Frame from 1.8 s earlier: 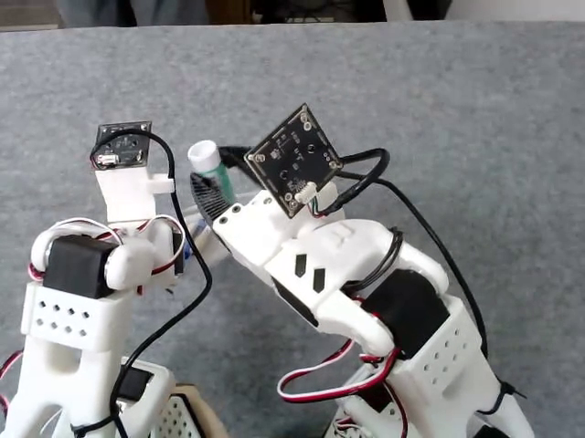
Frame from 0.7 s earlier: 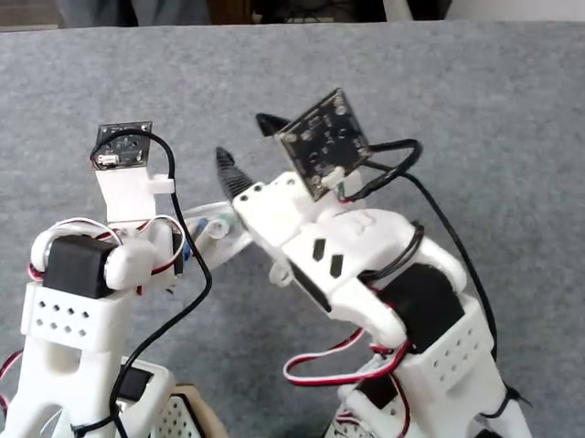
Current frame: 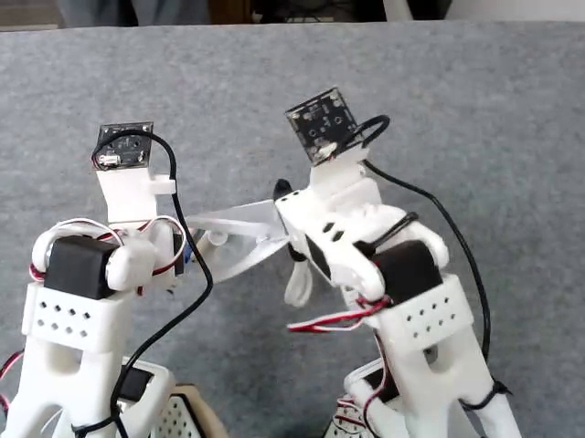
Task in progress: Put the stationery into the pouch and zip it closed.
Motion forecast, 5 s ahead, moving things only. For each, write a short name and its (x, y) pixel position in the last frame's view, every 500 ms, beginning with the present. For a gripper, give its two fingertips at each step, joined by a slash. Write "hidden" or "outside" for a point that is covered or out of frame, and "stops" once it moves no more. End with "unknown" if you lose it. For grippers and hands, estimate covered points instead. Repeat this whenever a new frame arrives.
lilac rectangular eraser: (346, 287) (346, 287) (346, 287) (346, 287) (346, 287) (346, 287) (346, 287) (346, 287) (349, 286) (353, 284) (348, 272)
right gripper: (281, 181)/(308, 165) (313, 185)/(336, 177) (324, 220)/(348, 211) (334, 246)/(360, 237) (331, 262)/(358, 253) (330, 273)/(356, 263) (333, 279)/(359, 269) (335, 283)/(361, 274) (338, 286)/(362, 277) (343, 287)/(363, 277) (342, 279)/(359, 271)

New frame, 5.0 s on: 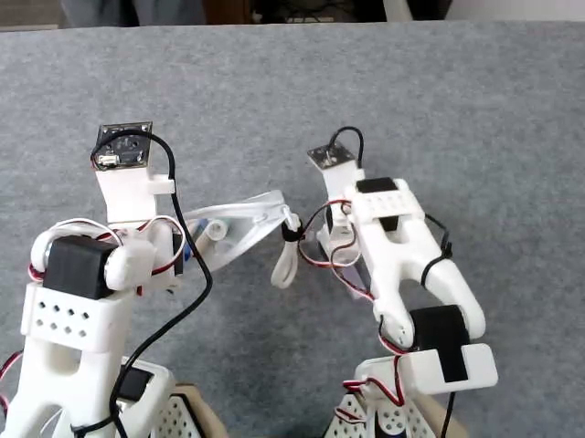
lilac rectangular eraser: (348, 272) hidden hidden hidden (257, 135) (242, 159) (227, 184) (225, 198) (220, 214) (218, 217) hidden
right gripper: (342, 279)/(359, 271) (349, 196)/(367, 189) (356, 113)/(374, 108) (291, 117)/(314, 107) (236, 126)/(264, 112) (220, 151)/(247, 137) (204, 177)/(231, 163) (204, 192)/(230, 179) (201, 214)/(225, 196) (199, 218)/(223, 199) (202, 206)/(232, 178)

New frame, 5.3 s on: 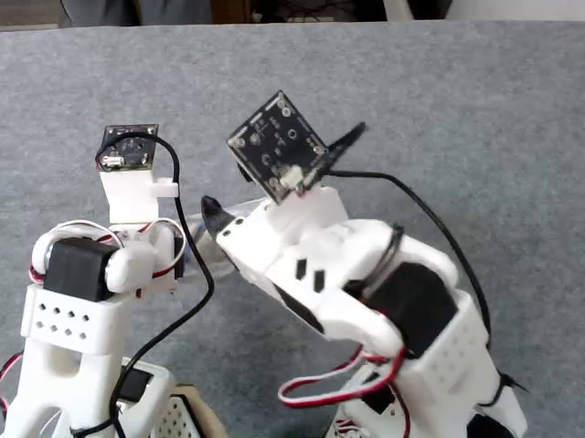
green and white glue stick: hidden hidden (218, 233) (247, 265) (252, 272) (250, 243) (245, 208) (243, 200) (243, 199) (244, 196) (246, 190)
lilac rectangular eraser: hidden hidden (231, 232) (259, 270) (264, 279) (263, 250) hidden hidden hidden hidden hidden
translucent zipper pouch: (221, 235) (222, 235) (224, 235) (257, 272) (266, 281) (264, 251) (258, 212) (256, 203) (256, 202) (255, 198) (252, 191)
blue pen: (196, 239) (196, 239) (197, 240) (226, 267) (234, 270) (231, 241) (224, 212) (222, 206) (223, 205) (225, 204) (227, 201)
beige pen: (203, 245) (204, 245) (206, 245) (236, 273) (244, 276) (243, 247) (234, 217) (232, 210) (232, 210) (234, 207) (236, 203)
white and pale blue pen: (189, 233) (190, 233) (191, 234) (220, 260) (226, 263) (224, 235) (217, 208) (216, 202) (216, 201) (217, 198) (219, 193)
left gripper: (179, 248)/(177, 255) (181, 249)/(179, 256) (183, 249)/(181, 256) (208, 271)/(205, 279) (214, 272)/(211, 279) (213, 240)/(211, 248) (203, 212)/(202, 220) (201, 207)/(199, 214) (201, 206)/(199, 214) (208, 206)/(206, 213) (218, 206)/(216, 213)
right gripper: (205, 197)/(239, 162) (232, 187)/(269, 156) (266, 165)/(303, 140) (332, 183)/(351, 174) (360, 206)/(370, 203) (360, 229)/(370, 225) (337, 261)/(355, 247) (313, 258)/(335, 240) (291, 245)/(316, 226) (286, 227)/(302, 209) (292, 205)/(291, 189)

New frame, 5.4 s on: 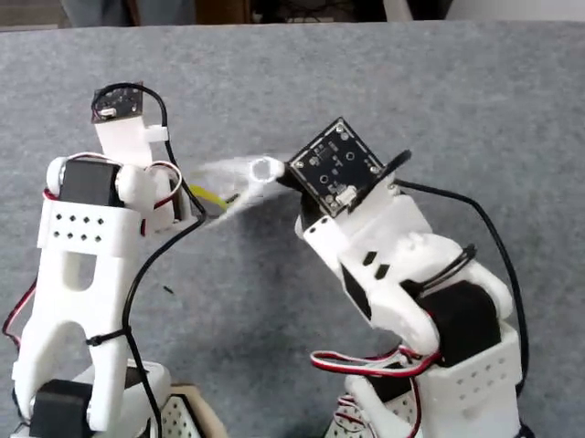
green and white glue stick: (247, 186) (249, 194) (252, 201) (254, 254) stops
lilac rectangular eraser: hidden hidden (264, 214) (272, 254) stops
translucent zipper pouch: (250, 186) (250, 196) (249, 205) (236, 300) stops
blue pen: (229, 199) (231, 201) (233, 203) (224, 264) stops
beige pen: (238, 200) (240, 206) (243, 211) (229, 272) stops
white and pale blue pen: (221, 189) (222, 192) (224, 195) (211, 262) stops
left gripper: (227, 205)/(225, 213) (214, 174)/(214, 182) (202, 142)/(203, 150) (196, 147)/(197, 155) (195, 147)/(197, 155) (202, 193)/(203, 200) (208, 224)/(207, 232) (210, 231)/(209, 238) stops
right gripper: (296, 188)/(282, 174) (306, 172)/(305, 161) (315, 156)/(327, 147) (344, 124)/(354, 120) (332, 218)/(340, 211) (308, 266)/(319, 260) (293, 250)/(306, 243) (307, 249)/(323, 239) (313, 251)/(331, 239) (308, 253)/(325, 241) (303, 250)/(319, 239)

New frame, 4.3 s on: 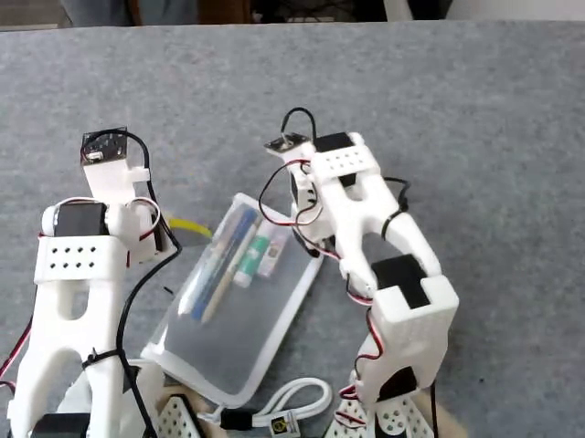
green and white glue stick: (254, 254) (254, 254) (254, 254) (253, 250) (251, 245) (251, 245) (251, 245) (251, 245) (258, 234) (292, 196) (305, 188)
lilac rectangular eraser: (272, 254) (272, 254) (272, 254) (271, 249) (269, 243) (269, 243) (269, 243) (268, 242) (276, 230) (309, 192) (323, 184)
translucent zipper pouch: (236, 300) (236, 300) (236, 300) (237, 297) (239, 292) (239, 292) (239, 292) (239, 292) (250, 281) (282, 238) (292, 229)
blue pen: (224, 264) (224, 264) (224, 264) (223, 262) (221, 259) (221, 259) (221, 259) (221, 259) (229, 248) (265, 207) (278, 197)
beige pen: (229, 272) (229, 272) (229, 272) (229, 270) (228, 267) (228, 267) (228, 267) (228, 267) (237, 255) (271, 214) (283, 204)
white and pale blue pen: (211, 262) (211, 262) (211, 262) (210, 260) (208, 257) (208, 257) (209, 257) (210, 257) (219, 246) (254, 205) (267, 195)
left gripper: (210, 235)/(209, 242) (210, 233)/(209, 241) (210, 232)/(209, 240) (210, 232)/(209, 240) (211, 232)/(210, 240) (211, 232)/(211, 240) (209, 232)/(209, 240) (197, 231)/(196, 238) stops
right gripper: (310, 255)/(327, 242) (305, 251)/(322, 240) (303, 248)/(318, 238) (307, 235)/(320, 227) (304, 224)/(318, 216) (288, 236)/(304, 226) (278, 248)/(296, 236) (295, 250)/(311, 240) (318, 218)/(329, 211) (360, 179)/(373, 175) (405, 156)/(423, 157)

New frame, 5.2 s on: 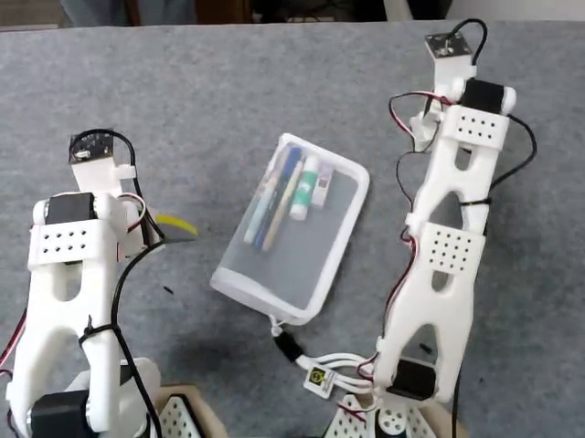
green and white glue stick: (305, 188) (305, 188) hidden hidden (305, 188) (305, 188) (305, 188) (305, 188) (305, 188) (306, 183) (304, 172)
lilac rectangular eraser: (323, 184) (323, 184) hidden hidden (323, 184) (323, 184) (323, 184) (323, 184) (323, 184) (323, 179) (322, 170)
translucent zipper pouch: (292, 229) (292, 229) (292, 229) (292, 229) (292, 229) (292, 229) (292, 229) (292, 229) (292, 229) (292, 223) (286, 204)
blue pen: (278, 197) (278, 197) (278, 197) (278, 197) (278, 197) (278, 197) (278, 197) (278, 197) (278, 197) (278, 190) (275, 175)
beige pen: (283, 204) (283, 204) (283, 204) (283, 204) (283, 204) (283, 204) (283, 204) (283, 204) (283, 204) (284, 198) (280, 184)
white and pale blue pen: (267, 195) (267, 195) (267, 195) (267, 195) (267, 195) (267, 195) (267, 195) (267, 195) (267, 195) (268, 188) (265, 172)
left gripper: (197, 232)/(197, 239) (196, 231)/(196, 238) (196, 233)/(196, 240) (197, 235)/(197, 242) (197, 235)/(197, 242) (180, 231)/(180, 239) (173, 230)/(173, 236) stops
right gripper: (415, 149)/(433, 151) (383, 165)/(404, 162) (341, 228)/(360, 221) (315, 293)/(332, 281) (305, 345)/(322, 330) (289, 359)/(304, 344) (278, 363)/(291, 345) (277, 365)/(291, 345) (278, 363)/(288, 349) (276, 342)/(284, 332) (273, 310)/(281, 301)

